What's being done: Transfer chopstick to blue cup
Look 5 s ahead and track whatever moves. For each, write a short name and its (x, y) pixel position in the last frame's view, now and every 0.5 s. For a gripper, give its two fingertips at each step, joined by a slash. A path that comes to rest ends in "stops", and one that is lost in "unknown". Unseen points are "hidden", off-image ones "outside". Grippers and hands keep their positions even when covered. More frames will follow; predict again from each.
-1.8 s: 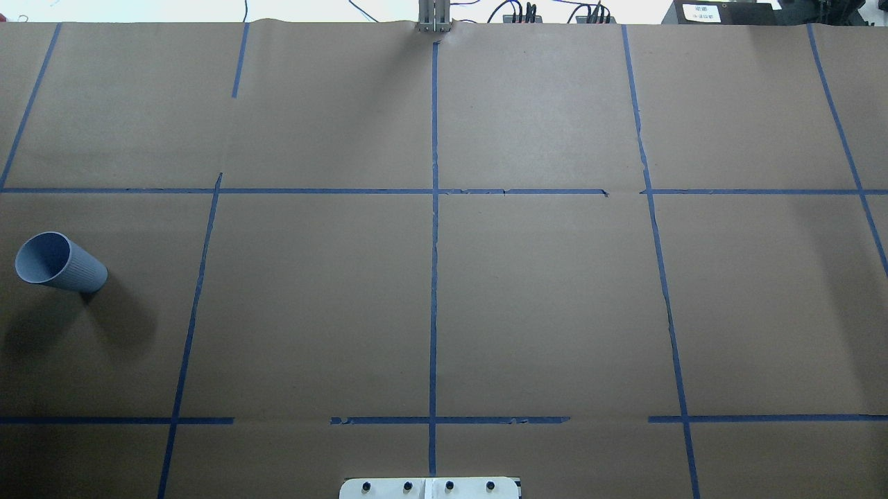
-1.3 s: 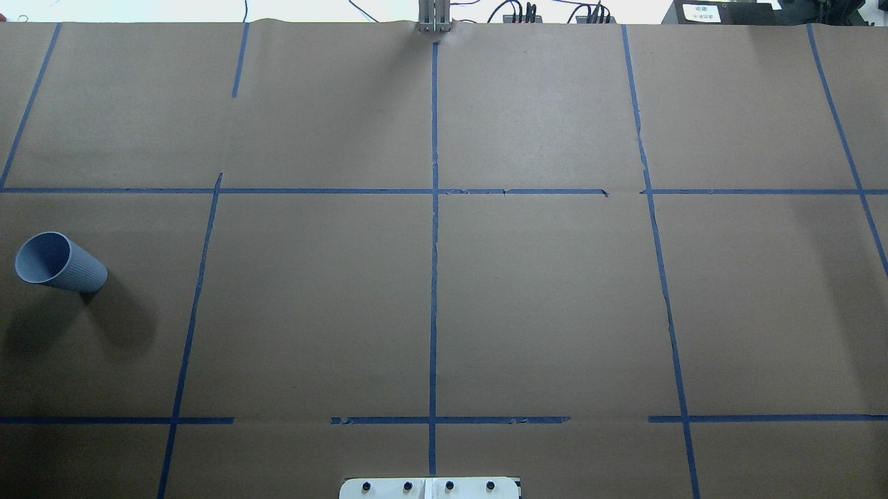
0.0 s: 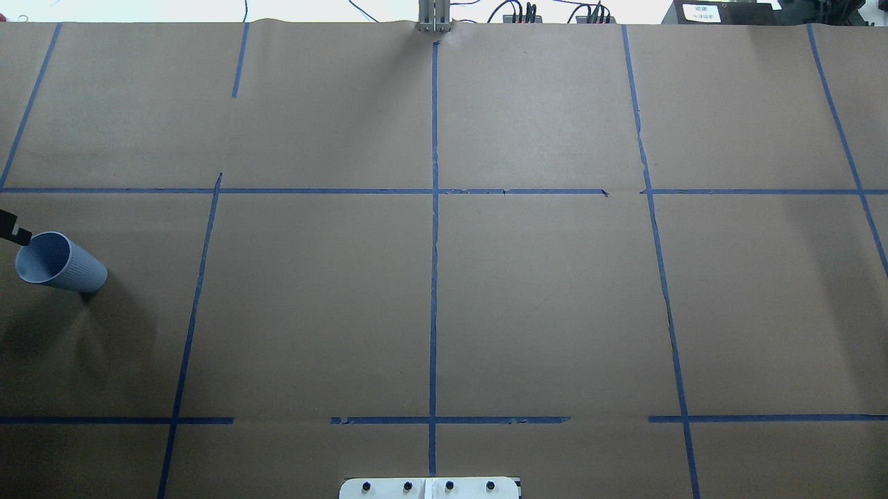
blue cup: (61, 262) (61, 262) (61, 262) (67, 257) (99, 232) (260, 188) (385, 213) (419, 229) (427, 241) (425, 249) (425, 251)
robot's left gripper: outside/(28, 240) (5, 263)/(53, 262) (14, 262)/(52, 262) (43, 257)/(45, 257) (68, 228)/(70, 228) (227, 184)/(229, 184) (376, 218)/(378, 217) (402, 232)/(404, 232) (407, 242)/(409, 242) (396, 244)/(416, 243) (370, 228)/(423, 224)

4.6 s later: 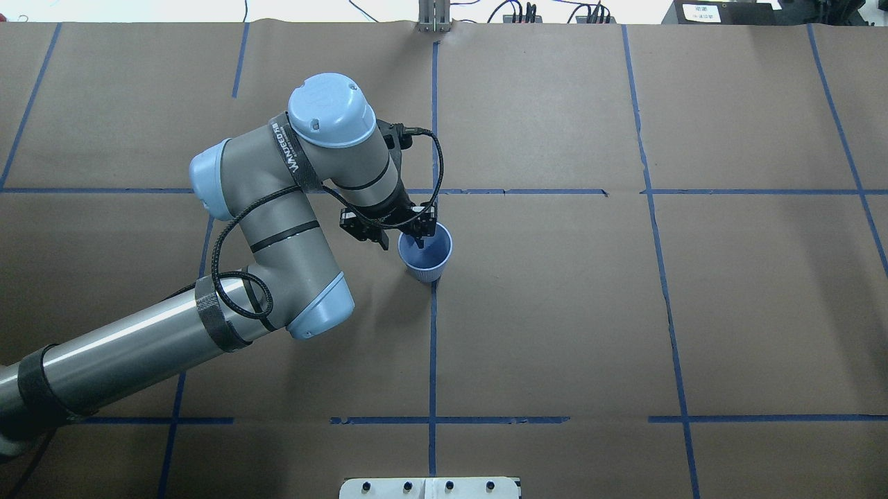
robot's left gripper: (390, 244)/(420, 242) (363, 220)/(417, 215) (287, 187)/(344, 182) (234, 164)/(293, 162) (231, 162)/(291, 160) (232, 161)/(292, 159) (232, 161)/(292, 160) (236, 161)/(296, 159) (240, 162)/(300, 160) (240, 166)/(300, 164) (228, 158)/(288, 156)

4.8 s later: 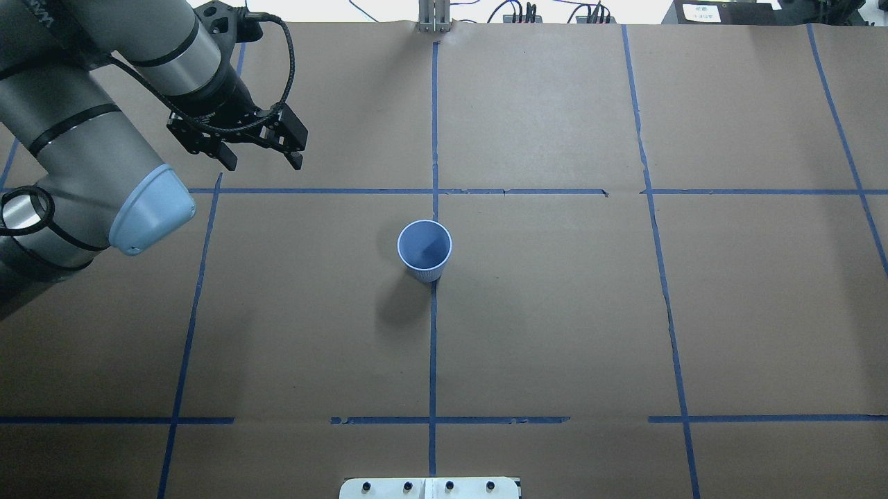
pink chopstick: hidden hidden hidden hidden (490, 130) hidden hidden hidden (418, 219) stops
robot's left gripper: (238, 165)/(298, 164) (186, 139)/(246, 141) (50, 98)/(108, 112) outside/(28, 107) outside/(10, 114) outside/(7, 116) outside/(6, 117) outside/(6, 117) outside/(4, 117) outside outside
robot's right gripper: outside outside outside (631, 9)/(638, 10) (491, 94)/(498, 95) (440, 146)/(446, 147) (429, 165)/(435, 166) (405, 175)/(435, 177) (398, 166)/(468, 174) (525, 135)/(598, 133) (691, 123)/(757, 112)

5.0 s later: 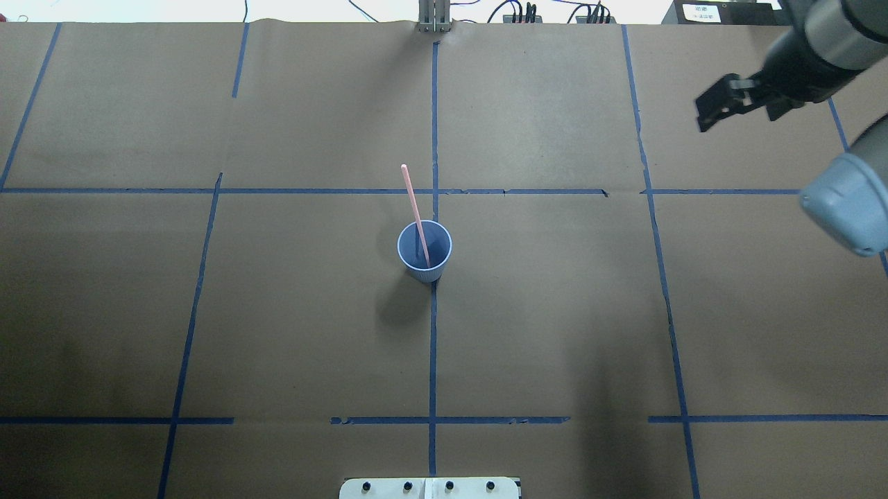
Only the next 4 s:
robot's right gripper: (703, 124)/(767, 113) (869, 145)/outside outside outside outside stops

